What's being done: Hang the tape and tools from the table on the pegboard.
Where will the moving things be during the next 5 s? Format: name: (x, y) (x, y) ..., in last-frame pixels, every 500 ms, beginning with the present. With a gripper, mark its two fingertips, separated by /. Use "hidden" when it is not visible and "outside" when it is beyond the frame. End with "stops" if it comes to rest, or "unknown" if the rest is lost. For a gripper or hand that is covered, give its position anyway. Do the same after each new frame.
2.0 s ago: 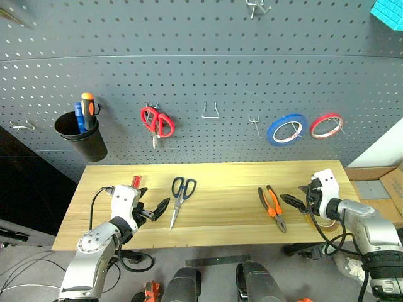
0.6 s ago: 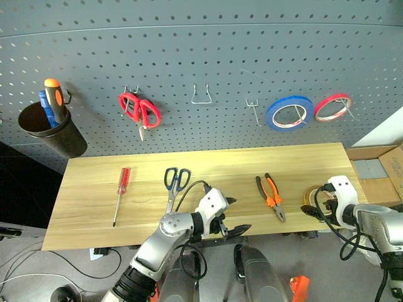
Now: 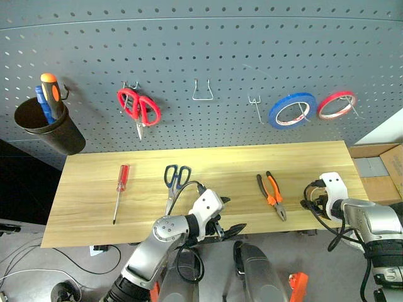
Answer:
yellow tape roll: (322, 198) (314, 198) (293, 167) (266, 132) (253, 128) (245, 128) (246, 126) (247, 124) (251, 120) (256, 117) (257, 118)
orange and black pliers: (271, 194) (272, 194) (270, 195) (265, 196) (266, 199) (266, 201) (268, 200) (269, 198) (270, 196) (272, 194) (261, 189)
blue-handled scissors: (175, 187) (176, 186) hidden hidden hidden (174, 198) (175, 195) (176, 193) (176, 189) (177, 186) (178, 186)
red-handled screwdriver: (121, 189) (122, 189) (121, 193) (118, 198) (122, 199) (123, 201) (123, 199) (123, 196) (123, 192) (124, 189) (125, 188)
left gripper: (230, 199)/(247, 224) (224, 179)/(241, 201) (213, 157)/(235, 176) (203, 142)/(227, 161) (200, 148)/(224, 167) (198, 152)/(222, 170) (203, 176)/(224, 198) (208, 201)/(225, 226) (205, 201)/(225, 226) (202, 200)/(222, 225) (193, 184)/(216, 205)
right gripper: (301, 203)/(312, 200) (301, 207)/(306, 204) (279, 180)/(285, 176) (250, 149)/(258, 143) (239, 145)/(246, 139) (231, 142)/(238, 137) (249, 174)/(261, 166) (267, 206)/(283, 196) (263, 201)/(279, 193) (263, 197)/(276, 192) (255, 193)/(263, 188)

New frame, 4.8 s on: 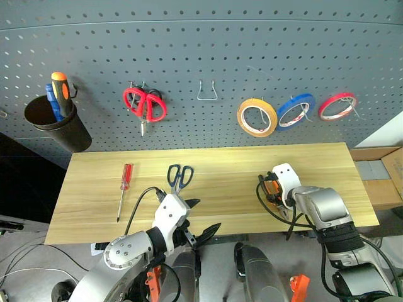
yellow tape roll: (257, 118) (258, 118) (261, 121) (262, 122) stops
orange and black pliers: (273, 194) (244, 181) (213, 100) (198, 50) (204, 46) (213, 64) (217, 79) (219, 86) (219, 89) stops
left gripper: (200, 199)/(221, 223) (183, 160)/(208, 177) (177, 145)/(206, 162) (170, 141)/(202, 157) (164, 143)/(197, 158) (160, 145)/(193, 158) (157, 145)/(190, 159) (147, 163)/(178, 172) (153, 185)/(179, 189) (165, 193)/(188, 195) (172, 194)/(189, 195)
right gripper: (267, 197)/(275, 193) (237, 188)/(247, 181) (205, 120)/(220, 103) (187, 68)/(209, 51) (192, 59)/(216, 44) (201, 75)/(224, 62) (202, 91)/(228, 75) (210, 133)/(233, 114) (216, 184)/(230, 164) (215, 200)/(228, 179) (216, 198)/(230, 178)

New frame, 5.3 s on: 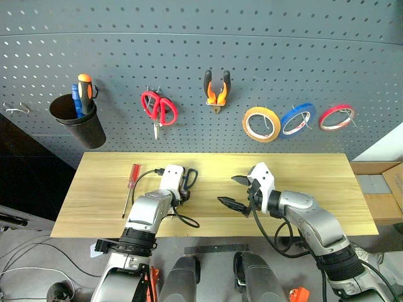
yellow tape roll: (261, 125) (260, 125) (262, 125) (266, 126) (263, 128) (262, 132) (262, 133) (260, 131) (260, 128) (262, 124) (262, 121)
orange and black pliers: (217, 92) (217, 92) (221, 91) (226, 92) (222, 96) (222, 101) (222, 102) (218, 102) (217, 96) (217, 90) (217, 86)
blue-handled scissors: (183, 189) (180, 185) (174, 173) (148, 145) (148, 126) (164, 126) (166, 126) (162, 128) (162, 124) (157, 120) (157, 116)
left gripper: (174, 193)/(184, 195) (174, 193)/(179, 195) (168, 185)/(175, 187) (147, 160)/(156, 161) (149, 143)/(157, 145) (161, 144)/(168, 146) (162, 143)/(169, 145) (140, 153)/(169, 155) (115, 167)/(139, 168) (118, 175)/(136, 176) (125, 180)/(135, 181)
right gripper: (217, 198)/(231, 178) (218, 191)/(232, 171) (215, 174)/(229, 154) (214, 143)/(228, 118) (224, 136)/(238, 111) (224, 134)/(238, 109) (225, 135)/(239, 109) (224, 137)/(238, 112) (220, 157)/(234, 132) (217, 162)/(231, 137) (217, 165)/(230, 140)

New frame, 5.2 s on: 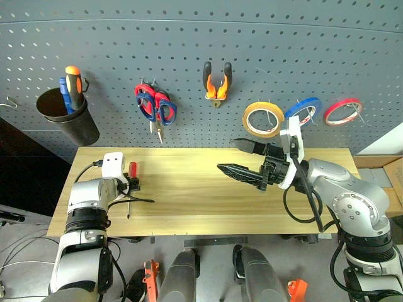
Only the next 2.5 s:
yellow tape roll: (263, 120) (266, 123) (272, 132) (270, 139) (263, 142) (260, 142)
orange and black pliers: (217, 84) (224, 87) (236, 97) (235, 106) (228, 110) (225, 111)
blue-handled scissors: (157, 115) (160, 115) (177, 121) (180, 128) (173, 132) (172, 133)
red-handled screwdriver: (131, 185) (126, 177) (82, 87) (64, 39) (89, 69) (101, 92)
left gripper: (127, 182)/(135, 182) (123, 172)/(130, 173) (72, 84)/(89, 84) (53, 36)/(73, 36) (81, 68)/(96, 68) (91, 87)/(108, 89)
right gripper: (217, 165)/(230, 141) (213, 163)/(224, 135) (207, 155)/(214, 125) (198, 134)/(208, 105) (194, 119)/(209, 90) (193, 117)/(210, 87)

